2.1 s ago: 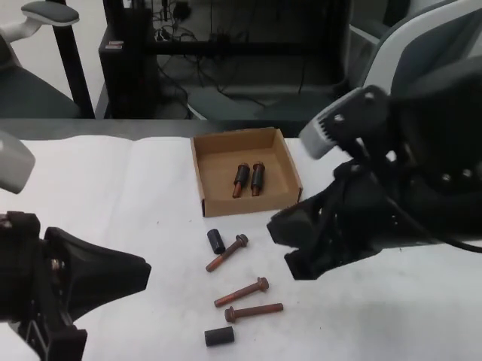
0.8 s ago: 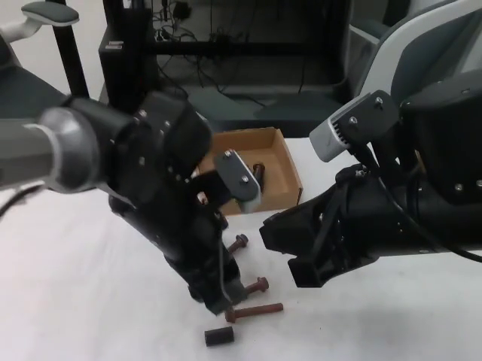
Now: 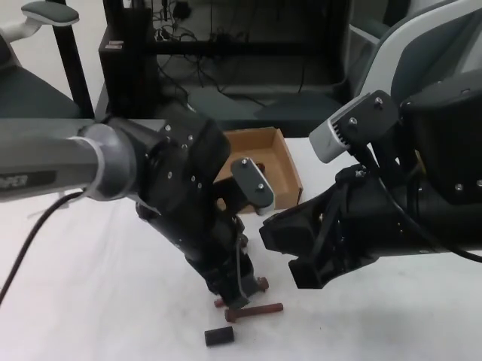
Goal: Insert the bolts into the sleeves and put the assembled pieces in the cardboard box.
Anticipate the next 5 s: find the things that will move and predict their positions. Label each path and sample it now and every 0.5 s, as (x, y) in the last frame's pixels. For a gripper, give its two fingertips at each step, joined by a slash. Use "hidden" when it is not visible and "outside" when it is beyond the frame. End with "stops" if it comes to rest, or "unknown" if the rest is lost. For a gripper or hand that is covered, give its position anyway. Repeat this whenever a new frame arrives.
rusty bolt: (242, 292) (242, 292) (243, 292) (243, 293) (244, 295) (223, 306) (177, 287) (160, 138) (154, 109) (173, 187) (166, 162)
black sleeve: (279, 233) (279, 233) (279, 233) (279, 233) (279, 233) (280, 233) (291, 229) (276, 229) (242, 209) (225, 197) (224, 207)
robot's left gripper: (243, 259)/(257, 289) (248, 267)/(262, 295) (248, 277)/(263, 304) (256, 289)/(261, 299) (253, 290)/(256, 297) (236, 300)/(239, 306) (187, 276)/(192, 282) (164, 131)/(170, 134) (153, 98)/(158, 98) (179, 177)/(183, 176) (168, 157)/(174, 157)
robot's right gripper: (270, 235)/(283, 224) (270, 235)/(283, 223) (270, 235)/(283, 223) (270, 235)/(283, 223) (270, 235)/(283, 223) (270, 235)/(283, 222) (283, 232)/(296, 219) (271, 232)/(283, 220) (242, 211)/(253, 201) (214, 193)/(226, 187) (217, 201)/(228, 194)

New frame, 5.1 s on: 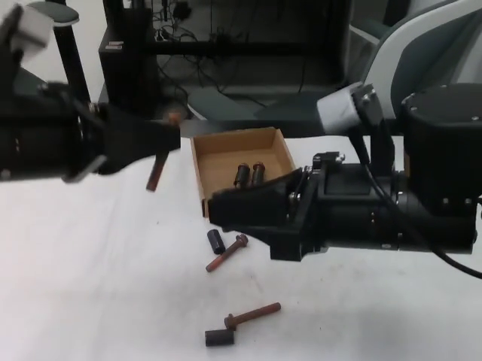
rusty bolt: (163, 151) (163, 87) (192, 89) (200, 92) (196, 93) (196, 92) (190, 87) (211, 87) (206, 84) stops
black sleeve: (224, 211) (196, 241) (203, 212) (204, 193) (199, 179) (193, 165) (194, 161) (194, 161) (195, 158) (198, 154) (200, 147)
robot's left gripper: (168, 137)/(174, 137) (165, 74)/(171, 72) (207, 71)/(214, 69) (200, 81)/(207, 79) (197, 78)/(204, 76) (197, 78)/(204, 76) (190, 74)/(198, 71) (210, 72)/(218, 70) (206, 69)/(214, 67) stops
robot's right gripper: (215, 208)/(226, 201) (186, 241)/(198, 230) (195, 208)/(209, 201) (194, 182)/(209, 179) (192, 168)/(207, 165) (185, 157)/(199, 154) (186, 154)/(200, 151) (186, 153)/(200, 150) (188, 151)/(202, 148) (189, 148)/(204, 145) (191, 140)/(206, 137)

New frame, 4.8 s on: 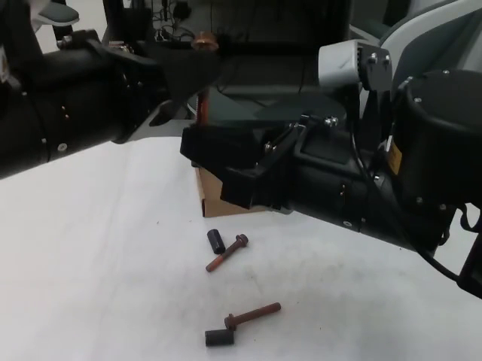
rusty bolt: (203, 82) (203, 89) (191, 81) (190, 89) (200, 118) (204, 135) (207, 149) (250, 171) (256, 151) (233, 166) (218, 183)
black sleeve: (200, 147) (199, 147) (201, 142) (204, 148) (205, 148) (206, 147) (207, 146) (246, 160) (253, 143) (230, 157) (217, 179)
robot's left gripper: (203, 67)/(211, 65) (203, 74)/(211, 73) (179, 63)/(188, 61) (188, 84)/(197, 82) (197, 111)/(206, 110) (198, 106)/(215, 105) (196, 99)/(247, 92) (124, 110)/(179, 108) (83, 175)/(87, 176) (83, 179)/(85, 180) (83, 180)/(85, 180)
robot's right gripper: (191, 140)/(206, 137) (189, 138)/(205, 136) (199, 126)/(214, 125) (198, 137)/(213, 135) (196, 140)/(210, 135) (196, 137)/(210, 132) (195, 130)/(210, 125) (234, 170)/(248, 165) (261, 134)/(273, 133) (222, 154)/(234, 153) (210, 165)/(242, 165)

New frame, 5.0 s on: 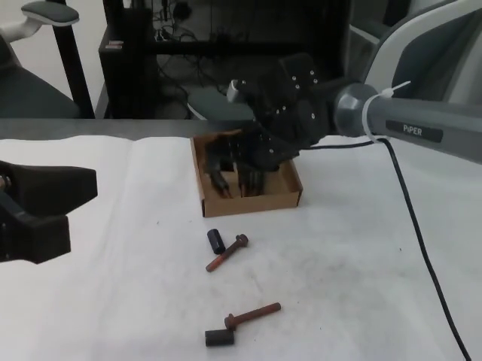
robot's left gripper: (83, 180)/(85, 180) (83, 180)/(85, 180) (90, 184)/(91, 184) (79, 179)/(81, 180) (31, 210)/(33, 211) (107, 244)/(109, 245) (124, 242)/(125, 243) (109, 230)/(110, 231) stops
robot's right gripper: (210, 165)/(242, 165) (210, 134)/(244, 133) (227, 149)/(266, 142) (313, 209)/(358, 193) (366, 241)/(407, 225) (366, 242)/(407, 226) (341, 262)/(384, 246) (260, 295)/(287, 256) (282, 311)/(274, 265) (262, 331)/(251, 291) (255, 343)/(241, 301)

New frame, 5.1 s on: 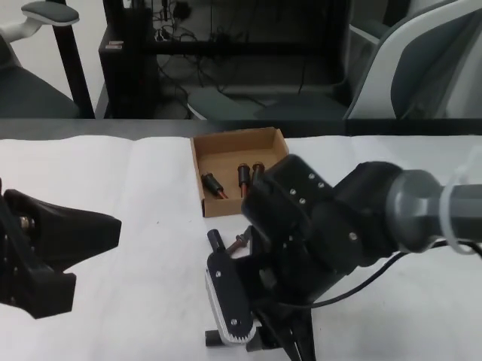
rusty bolt: hidden hidden (252, 317) (252, 317) (252, 317) (249, 284) (251, 235) (304, 250) (314, 265) (310, 266) (306, 268)
robot's left gripper: (108, 229)/(109, 230) (108, 229)/(109, 230) (109, 220)/(110, 221) (110, 210)/(112, 211) (110, 210)/(112, 211) (102, 220)/(103, 220) (107, 241)/(108, 242) (112, 273)/(141, 327) (188, 321)/outside (217, 303)/outside (222, 310)/outside
robot's right gripper: (256, 347)/(242, 305) (243, 343)/(231, 303) (256, 328)/(245, 290) (256, 334)/(246, 298) (254, 326)/(251, 316) (247, 304)/(245, 295) (244, 243)/(247, 234) (297, 245)/(303, 237) (309, 262)/(315, 255) (301, 266)/(306, 258) (301, 266)/(306, 259)

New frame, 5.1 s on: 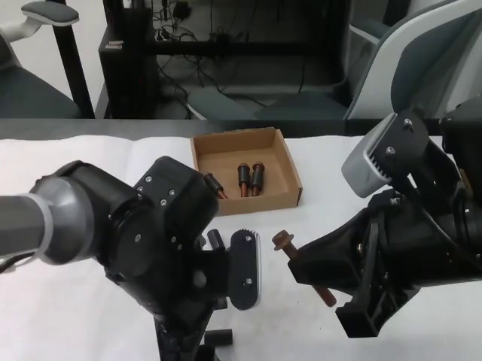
rusty bolt: (305, 269) (304, 269) (304, 269) (304, 269) (313, 254) (279, 201) (244, 148) (231, 119) (232, 107) (234, 116) (238, 124)
black sleeve: (218, 338) (218, 338) (218, 338) (216, 335) (206, 312) (211, 270) (216, 227) (218, 215) (216, 223) (221, 201) (222, 190)
robot's left gripper: (223, 309)/outside (224, 318)/outside (229, 323)/outside (223, 328)/(222, 346) (213, 308)/(218, 326) (230, 266)/(243, 281) (236, 220)/(250, 231) (193, 182)/(206, 189) (215, 216)/(228, 220) (220, 190)/(234, 195) (223, 174)/(236, 180)
robot's right gripper: (301, 267)/(306, 259) (301, 267)/(306, 259) (299, 268)/(304, 260) (299, 268)/(304, 260) (310, 253)/(315, 245) (286, 170)/(293, 166) (236, 124)/(243, 124) (231, 104)/(238, 105) (231, 98)/(238, 99) (232, 113)/(239, 114) (240, 114)/(247, 116)

